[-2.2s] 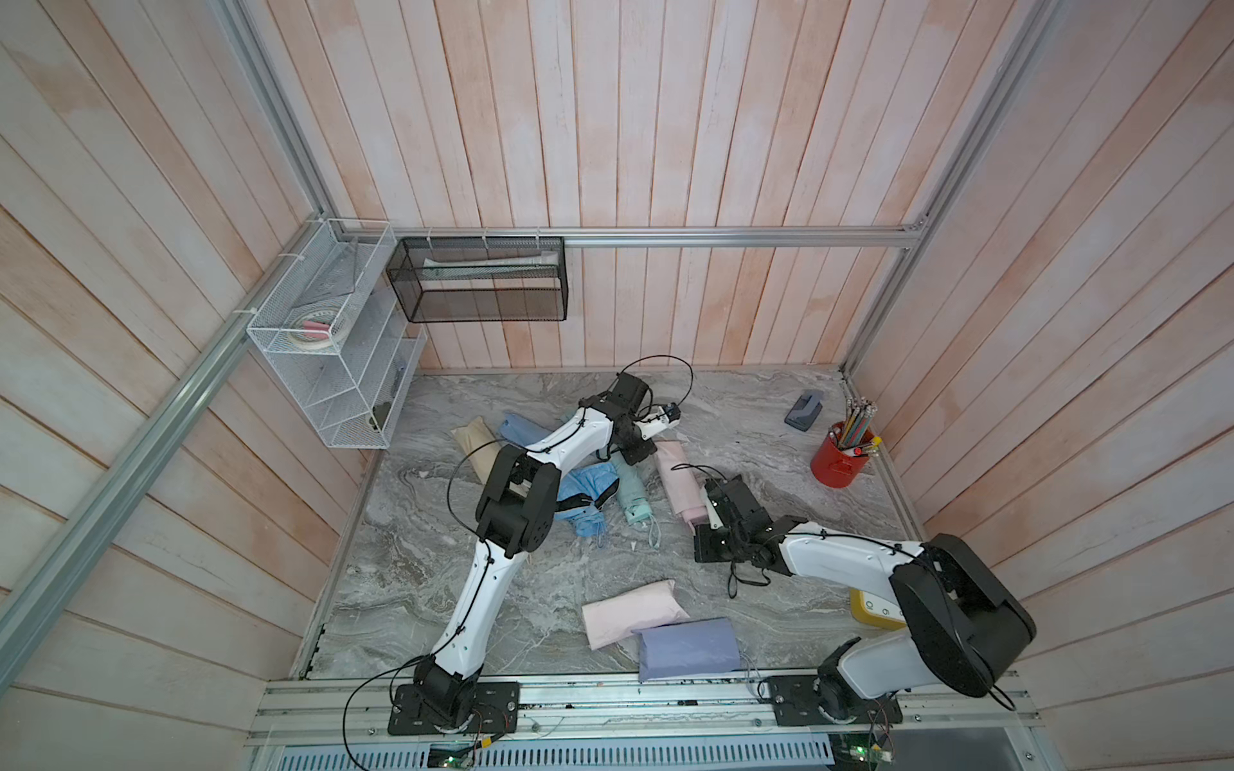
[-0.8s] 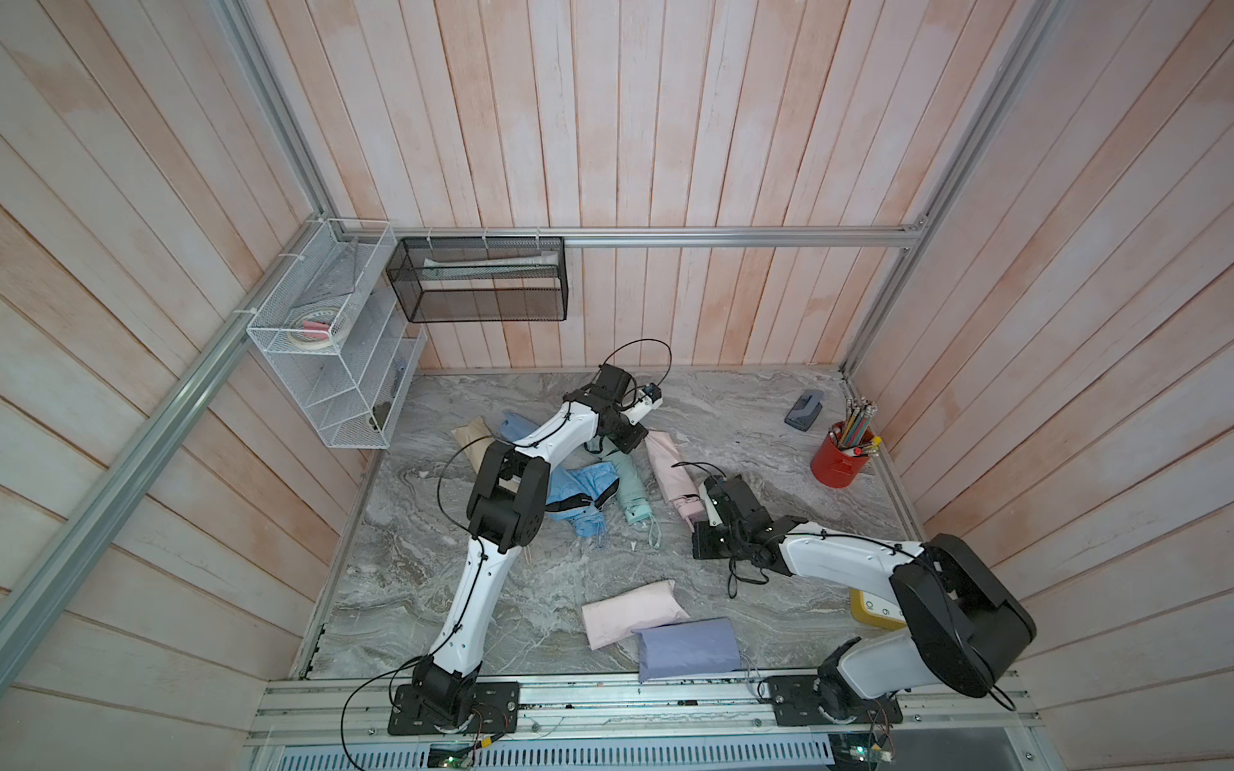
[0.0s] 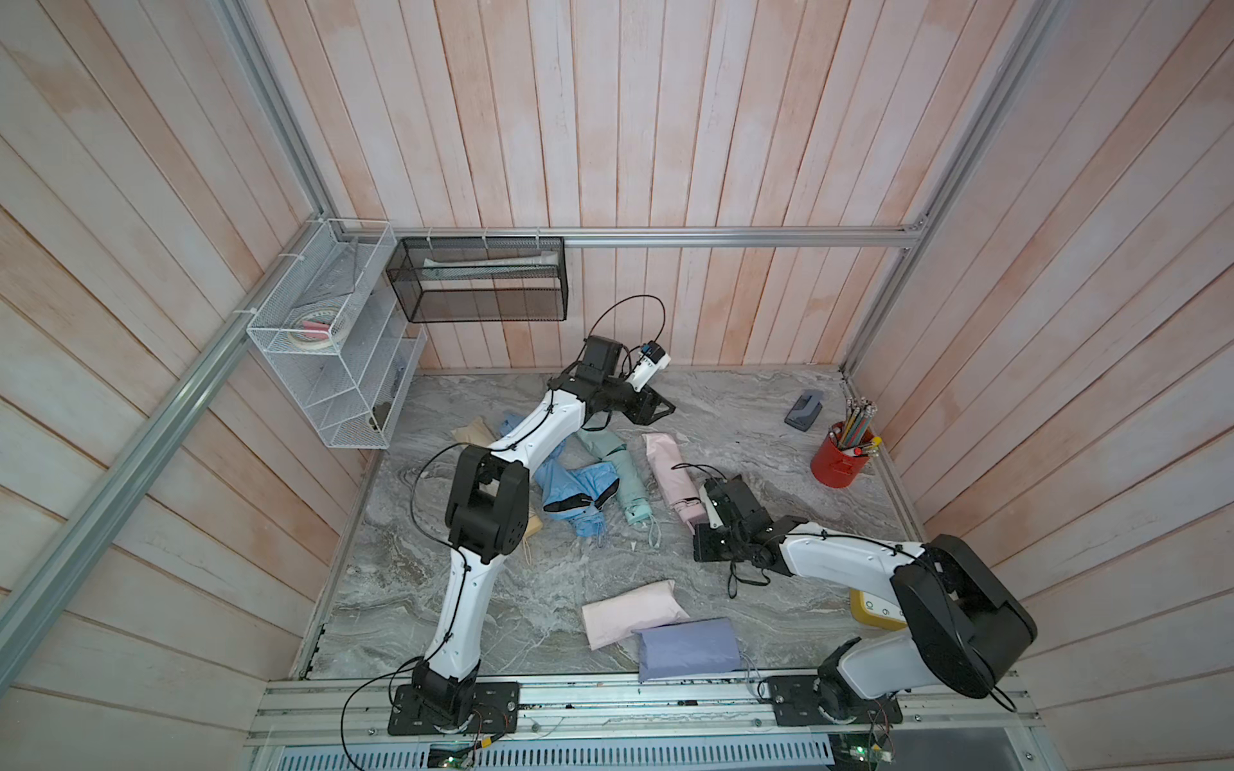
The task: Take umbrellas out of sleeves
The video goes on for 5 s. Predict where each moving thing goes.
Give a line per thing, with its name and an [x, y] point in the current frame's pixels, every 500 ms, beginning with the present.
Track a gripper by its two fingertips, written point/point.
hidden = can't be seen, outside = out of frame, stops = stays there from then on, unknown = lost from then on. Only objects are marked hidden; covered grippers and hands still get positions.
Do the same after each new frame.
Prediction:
pink umbrella sleeve: [669, 466] [669, 466] [669, 466] [669, 466] [667, 466] [665, 466] [661, 461] [657, 455] [654, 451] [650, 444] [644, 432]
robot's left gripper: [661, 398]/[675, 409] [671, 414]/[691, 429] [659, 427]/[677, 441] [668, 441]/[668, 441] [661, 440]/[662, 440] [657, 436]/[657, 436] [649, 421]/[649, 421] [647, 414]/[647, 414] [641, 410]/[641, 410] [641, 400]/[641, 400] [634, 390]/[634, 390]

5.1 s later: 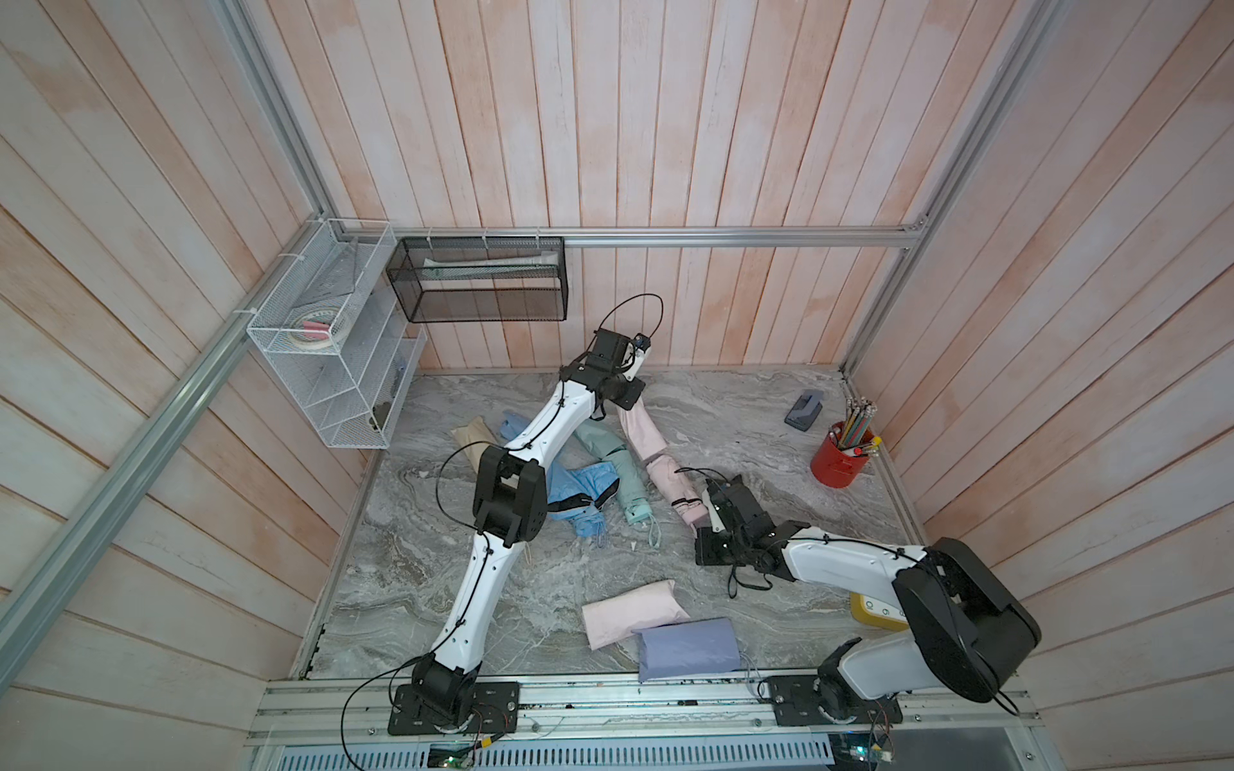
robot's left gripper: [632, 387]/[632, 387] [628, 377]/[628, 377] [620, 371]/[631, 378] [613, 374]/[634, 385] [648, 401]/[669, 414] [669, 437]/[687, 449] [683, 448]/[699, 461] [684, 452]/[701, 465] [683, 453]/[699, 467] [684, 455]/[700, 467] [702, 479]/[718, 486]
robot's right gripper: [696, 546]/[697, 546] [693, 542]/[693, 542] [691, 540]/[691, 540] [691, 542]/[697, 542] [698, 528]/[715, 528] [736, 532]/[753, 538] [735, 552]/[751, 560] [729, 560]/[743, 566] [748, 536]/[760, 543] stops

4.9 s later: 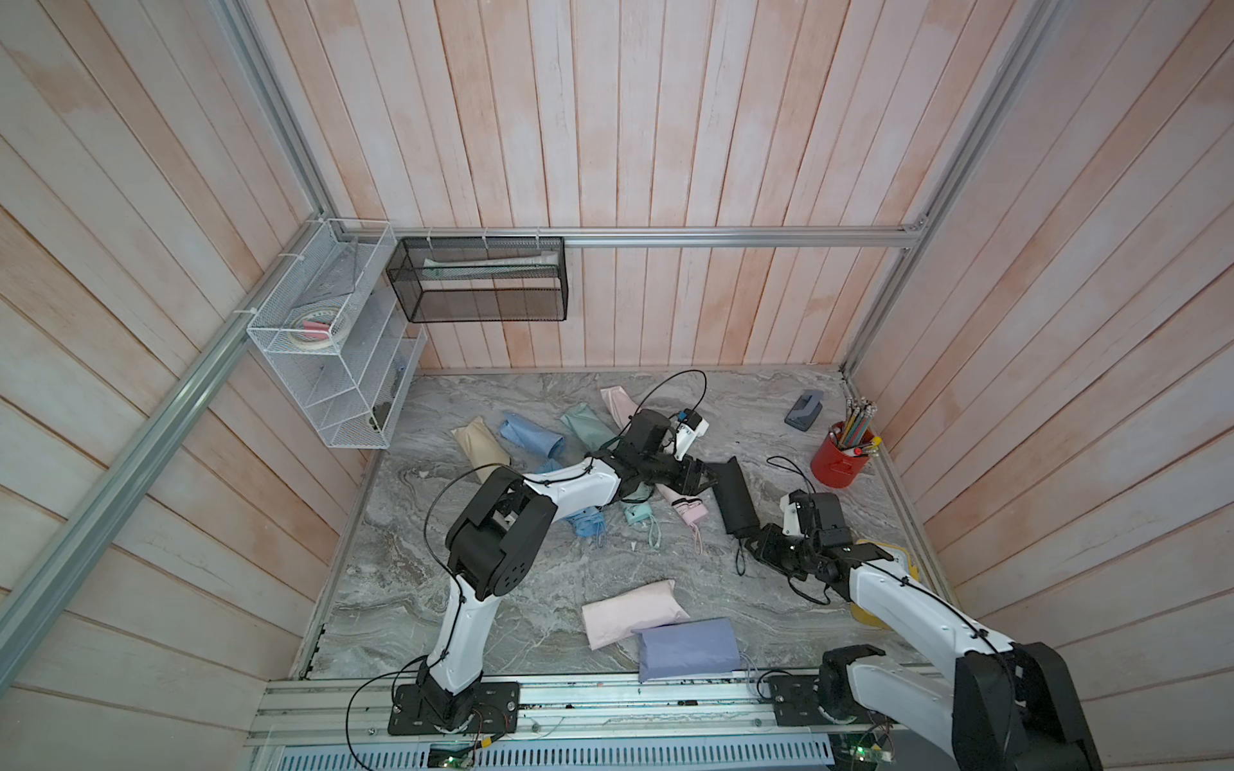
robot's left gripper: [704, 471]/[720, 479] [682, 492]/[699, 495] [669, 485]/[686, 488] [677, 461]/[694, 465] [677, 464]/[694, 468] [678, 463]/[694, 467] [678, 464]/[694, 468] [680, 465]/[696, 469] [681, 466]/[697, 470] [685, 469]/[700, 473] [690, 461]/[702, 465]

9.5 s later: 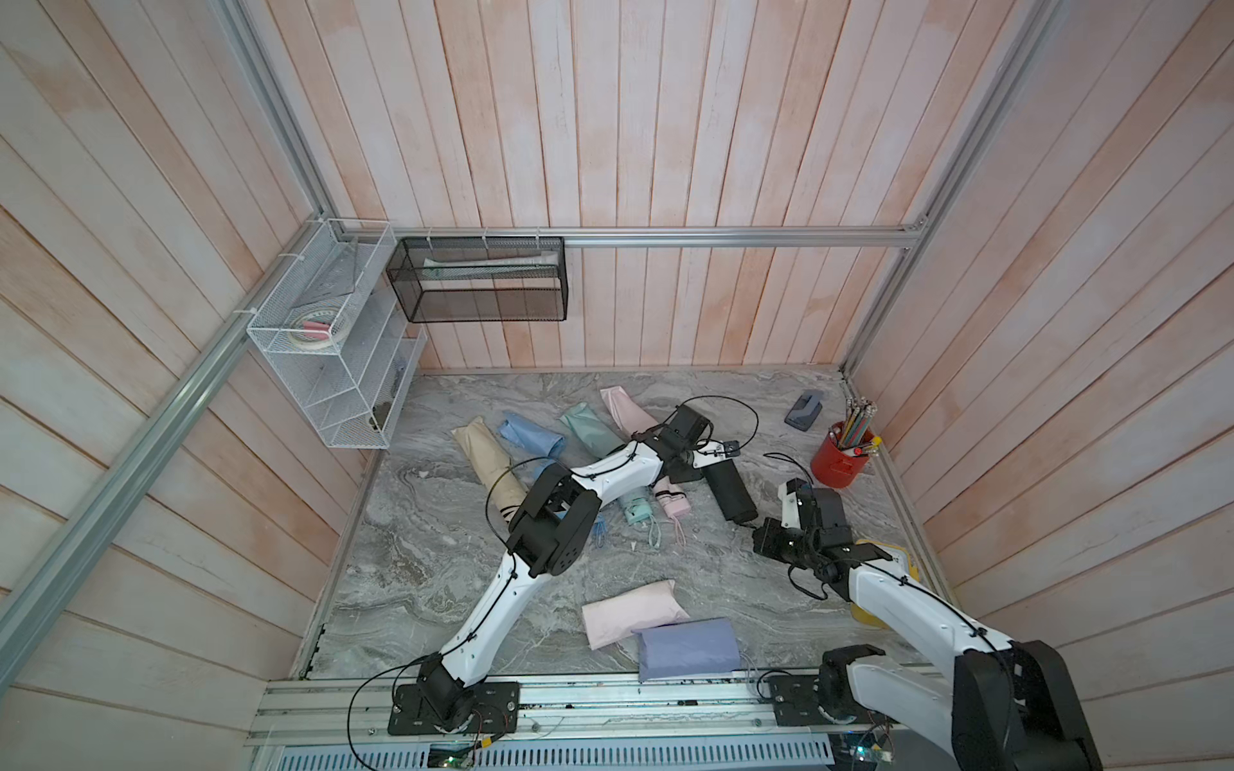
robot's left gripper: [694, 458]/[694, 458] [693, 455]/[693, 455] [689, 452]/[689, 453] [689, 453]/[689, 453] [689, 454]/[689, 454] [690, 454]/[690, 455] [690, 454]/[690, 455] [691, 419]/[701, 436] [712, 411]/[727, 431] [712, 429]/[730, 445] [714, 440]/[731, 454]
robot's right gripper: [754, 534]/[755, 534] [753, 541]/[753, 541] [764, 536]/[765, 536] [772, 537]/[772, 537] [778, 539]/[778, 539] [782, 538]/[783, 539] [781, 539]/[781, 539] [742, 551]/[743, 551] stops

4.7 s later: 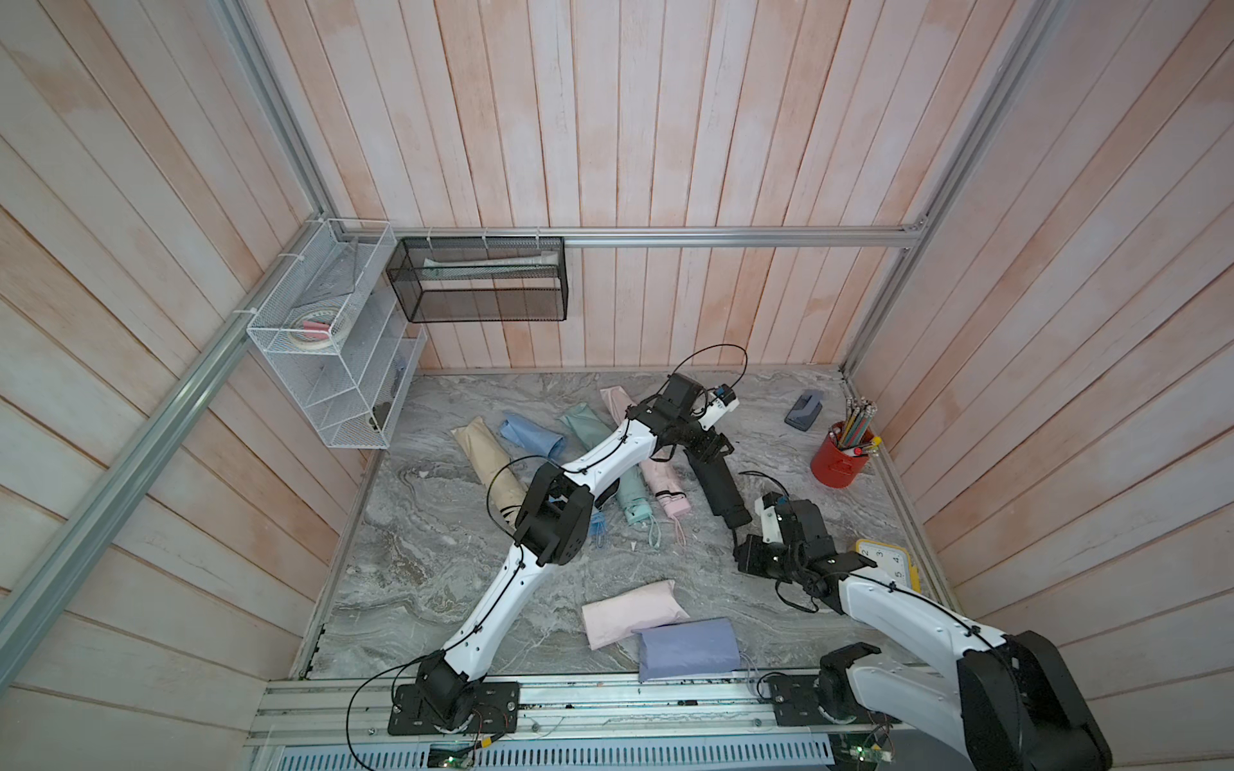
robot's left gripper: [716, 435]/[732, 451] [714, 442]/[730, 453] [719, 448]/[722, 450] [719, 448]/[719, 448] [712, 446]/[712, 447] [704, 443]/[704, 443] [696, 438]/[696, 439] [694, 437]/[698, 439] [667, 427]/[681, 435] [671, 434]/[681, 445] [671, 451]/[672, 452]

